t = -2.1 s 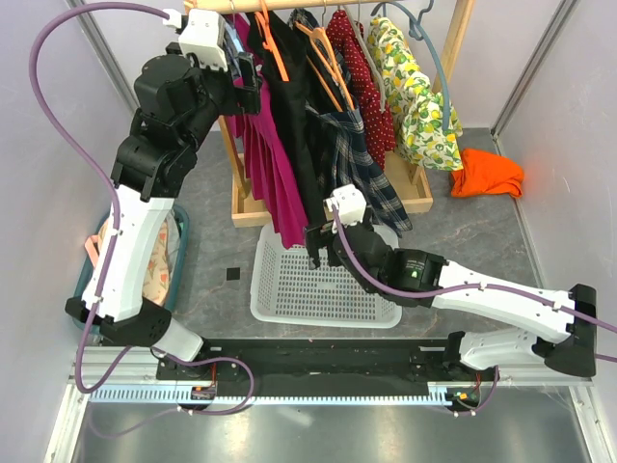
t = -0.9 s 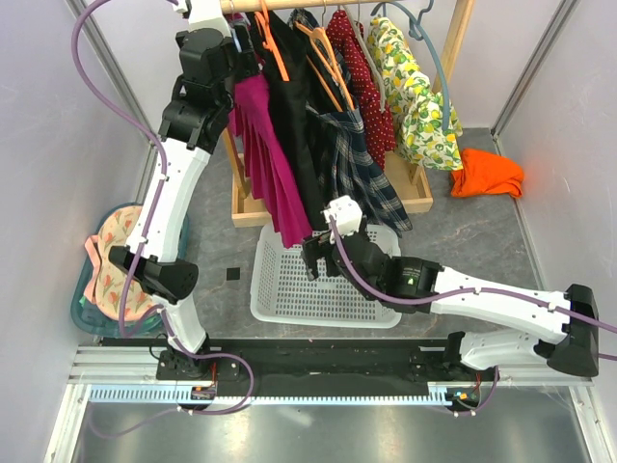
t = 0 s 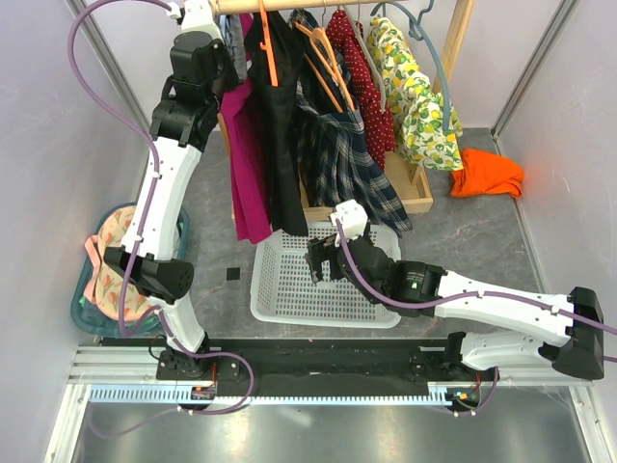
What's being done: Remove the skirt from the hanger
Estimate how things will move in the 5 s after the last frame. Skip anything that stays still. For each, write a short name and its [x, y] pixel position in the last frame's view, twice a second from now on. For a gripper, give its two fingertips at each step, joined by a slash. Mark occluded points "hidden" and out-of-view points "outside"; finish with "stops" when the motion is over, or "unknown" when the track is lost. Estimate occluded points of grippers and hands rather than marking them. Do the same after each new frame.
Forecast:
magenta pleated skirt: [246, 140] [237, 138] [207, 194] [201, 251] [205, 256] [207, 256] [212, 251] [260, 212] [265, 191] [251, 195] [237, 213]
light blue wavy hanger: [228, 50] [219, 54] [196, 116] [208, 213] [220, 220] [220, 224] [229, 220] [238, 214] [232, 209] [230, 193] [238, 175]
black pleated skirt: [280, 120] [281, 120] [281, 120] [281, 119] [282, 110] [275, 101] [278, 101] [278, 101] [276, 101] [280, 102] [281, 104]
bright orange hanger: [268, 44] [268, 44] [268, 44] [268, 44] [269, 44] [268, 44] [269, 44] [278, 52] stops
robot's left gripper: [225, 63]/[230, 62] [215, 56]/[220, 55] [181, 141]/[186, 142] [194, 224]/[198, 226] [209, 229]/[213, 232] [206, 235]/[210, 238] [218, 233]/[221, 236] [234, 237]/[236, 240] [236, 231]/[239, 234] [231, 208]/[234, 211] [231, 178]/[235, 181]
robot's right gripper: [308, 255]/[340, 241] [309, 257]/[341, 244] [307, 246]/[340, 233] [290, 185]/[327, 175] [260, 183]/[297, 173] [272, 171]/[299, 167] [281, 167]/[282, 167] [254, 154]/[255, 154] [239, 157]/[239, 157] [219, 212]/[263, 189] [205, 335]/[236, 293]

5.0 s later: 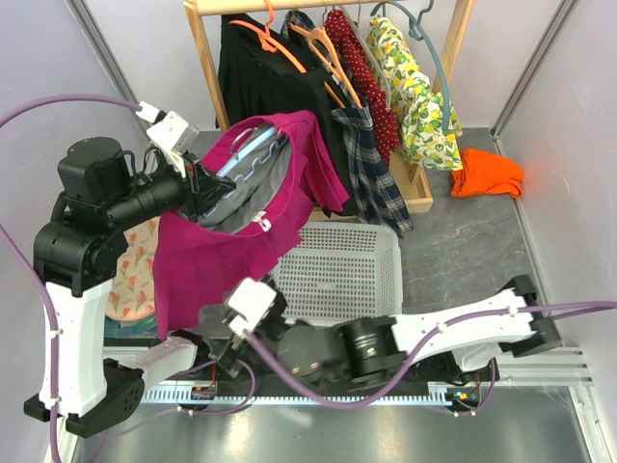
magenta pleated skirt: [237, 214] [240, 201] [243, 195] [245, 197] [255, 200] [287, 191] [294, 164] [330, 165] [379, 212] [394, 228] [369, 248]
light blue wavy hanger: [238, 176] [237, 163] [239, 158] [230, 169] [222, 178] [217, 172] [206, 159] [210, 176] [231, 214] [236, 226] [211, 188]
white perforated basket: [326, 275] [326, 275] [326, 275] [326, 275] [327, 275] [342, 269] [359, 261] stops
robot's left gripper: [232, 180]/[235, 182] [230, 167]/[234, 170] [236, 162]/[239, 165] [234, 160]/[237, 163] [237, 172]/[240, 175] [238, 154]/[241, 156] [207, 148]/[211, 151] [218, 154]/[221, 158] [237, 214]/[239, 218] [216, 238]/[218, 244] [202, 198]/[206, 201]
robot's right gripper: [206, 332]/[237, 290] [190, 292]/[225, 263] [154, 297]/[187, 268] [147, 274]/[147, 274] [166, 314]/[166, 314] [263, 284]/[263, 284] [262, 237]/[262, 237] [369, 172]/[371, 172] [421, 149]/[422, 149] [428, 140]/[429, 140] [375, 169]/[375, 169]

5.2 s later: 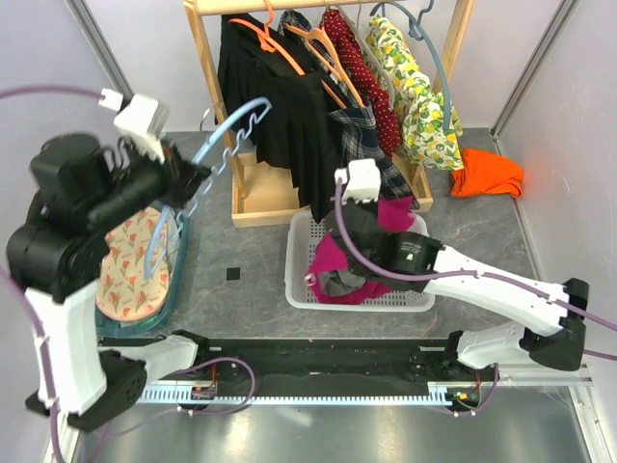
magenta pleated skirt: [361, 255] [347, 256] [339, 257] [300, 269] [292, 275] stops
light blue wavy hanger: [202, 174] [210, 129] [197, 119] [215, 95] [214, 87] [217, 79] [223, 79] [234, 81] [246, 82] [248, 82] [238, 82]
black pleated skirt: [281, 108] [284, 108] [285, 110] [285, 112] [280, 114] [285, 115] [287, 116] [287, 116] [288, 116] [292, 116] [293, 116]
white perforated basket: [360, 260] [360, 260] [353, 263] [321, 273] [312, 276] stops
robot's left gripper: [207, 166]/[211, 167] [211, 114]/[215, 114] [199, 103]/[203, 103] [221, 79]/[225, 79] [217, 65]/[221, 64] [222, 57]/[226, 56] [224, 62]/[228, 61] [189, 69]/[229, 60] [196, 57]/[236, 53] [284, 47]/[326, 51] [274, 43]/[320, 44]
robot's right gripper: [351, 197]/[351, 197] [340, 239]/[340, 239] [317, 263]/[317, 263] [267, 273]/[267, 273] [309, 267]/[309, 267] [319, 277]/[319, 277] [323, 277]/[323, 277] [327, 279]/[358, 272] [314, 238]/[330, 235] [299, 267]/[318, 261] [301, 272]/[322, 266]

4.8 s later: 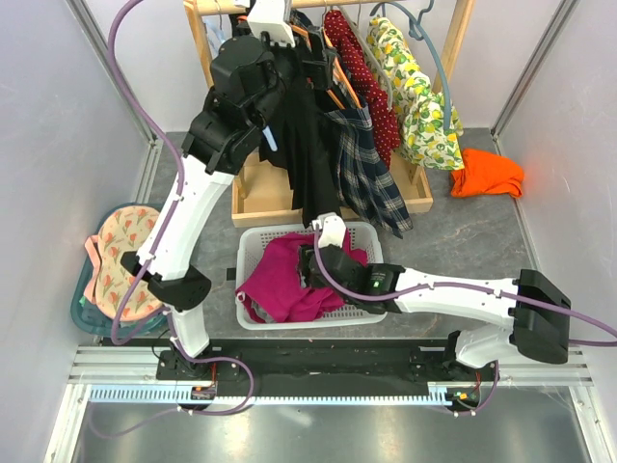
light blue wavy hanger: [241, 82] [234, 82] [230, 82] [235, 82] [222, 84] [219, 84] [224, 83] [228, 82] [238, 82] stops
black pleated skirt: [293, 116] [293, 116] [289, 116] [267, 116] [257, 123] [247, 150] [246, 208] [253, 239] [253, 239] [254, 239] [266, 237]
bright orange hanger: [269, 46] [269, 46] [269, 46] [265, 46] [257, 48] [247, 75] [246, 154] [255, 193] [253, 196] [257, 198] [264, 203]
navy plaid skirt: [347, 135] [347, 135] [347, 135] [342, 135] [341, 135] [339, 133] [332, 128] stops
robot's left gripper: [288, 46]/[332, 50] [275, 57]/[318, 58] [259, 64]/[289, 64] [268, 68]/[272, 68] [260, 51]/[263, 51] [241, 88]/[245, 89] [219, 161]/[222, 164] [236, 207]/[238, 210] [235, 209]/[237, 213] [235, 212]/[237, 215] [251, 217]/[252, 220]
robot's right gripper: [298, 268]/[318, 262] [305, 271]/[325, 265] [309, 271]/[329, 265] [309, 271]/[329, 266] [313, 275]/[332, 269] [315, 271]/[338, 265] [341, 205]/[368, 200] [324, 149]/[356, 146] [317, 150]/[354, 147] [338, 144]/[349, 144] [318, 138]/[318, 138]

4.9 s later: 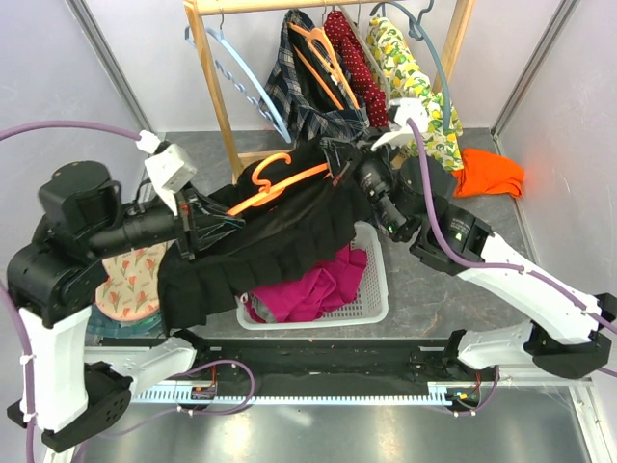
magenta pleated skirt: [295, 277] [295, 277] [295, 277] [295, 277] [295, 277] [295, 277] [295, 277] [293, 277] [280, 277] stops
light blue wavy hanger: [241, 82] [247, 82] [243, 82] [238, 82] [236, 82] [232, 82] [230, 82] [231, 82] [229, 82] [225, 82] [223, 82]
black pleated skirt: [260, 236] [284, 241] [303, 237] [332, 260] [325, 277] [287, 287] [302, 283] [307, 286] [295, 284] [293, 285] [297, 288]
bright orange hanger: [265, 200] [262, 214] [246, 219] [229, 179] [228, 102] [221, 83] [225, 89] [231, 88] [241, 81] [240, 69] [243, 63]
white perforated basket: [311, 276] [311, 276] [311, 276] [311, 276] [311, 276] [311, 276] [311, 276] [310, 276] [295, 274] [293, 275] [299, 278]
robot's left gripper: [245, 216]/[247, 219] [266, 218]/[267, 221] [241, 218]/[242, 221] [203, 214]/[206, 217] [225, 103]/[228, 104] [225, 86]/[228, 87] [230, 100]/[233, 101] [232, 92]/[236, 93] [245, 84]/[248, 84] [251, 65]/[254, 65] [257, 60]/[259, 60]
robot's right gripper: [325, 139]/[325, 139] [293, 150]/[294, 149] [342, 148]/[342, 148] [409, 147]/[410, 147] [307, 209]/[307, 209] [230, 217]/[230, 217] [320, 223]/[320, 223] [335, 277]/[335, 277] [317, 275]/[317, 275] [325, 281]/[325, 281] [330, 286]/[331, 286]

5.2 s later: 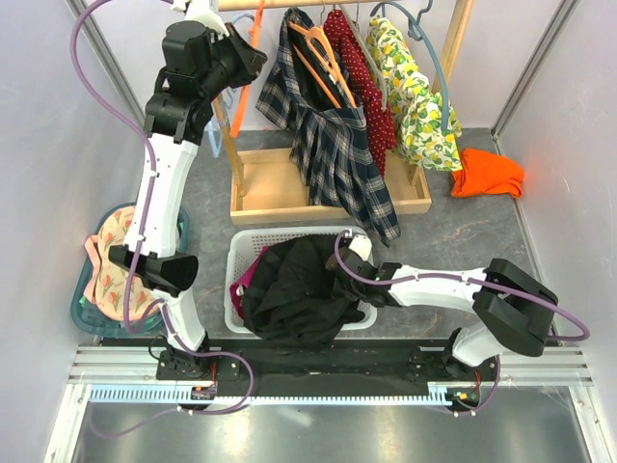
light blue wavy hanger: [224, 82] [214, 80] [223, 77] [229, 78] [235, 79] [247, 80] [240, 80] [230, 80] [227, 80] [226, 80] [222, 80]
bright orange hanger: [247, 63] [235, 60] [257, 63] [263, 66] [270, 69] [263, 69] [254, 66] [249, 66] [255, 64] [252, 64] [247, 64]
navy plaid skirt: [330, 125] [330, 125] [330, 125] [330, 125] [330, 125] [330, 125] [330, 125] [330, 125] [322, 125] [317, 125] [304, 132]
pale orange hanger: [324, 64] [324, 64] [324, 64] [324, 64] [324, 64] [324, 64] [324, 64] [324, 64] [323, 59] [321, 55] [308, 54]
robot's left gripper: [262, 57]/[264, 57] [250, 58]/[253, 56] [234, 65]/[257, 49] [218, 52]/[243, 40] [286, 70]/[320, 74] [297, 60]/[336, 64] [329, 61]/[369, 66] [315, 70]/[353, 72] [319, 72]/[327, 72] [320, 71]/[320, 71] [308, 59]/[308, 59]
robot's right gripper: [334, 290]/[334, 290] [340, 293]/[341, 293] [341, 265]/[368, 266] [337, 236]/[355, 235] [284, 278]/[284, 278] [301, 289]/[301, 289] [296, 291]/[305, 289] [304, 292]/[313, 290] [306, 292]/[314, 289] [310, 291]/[313, 290] [305, 292]/[320, 288]

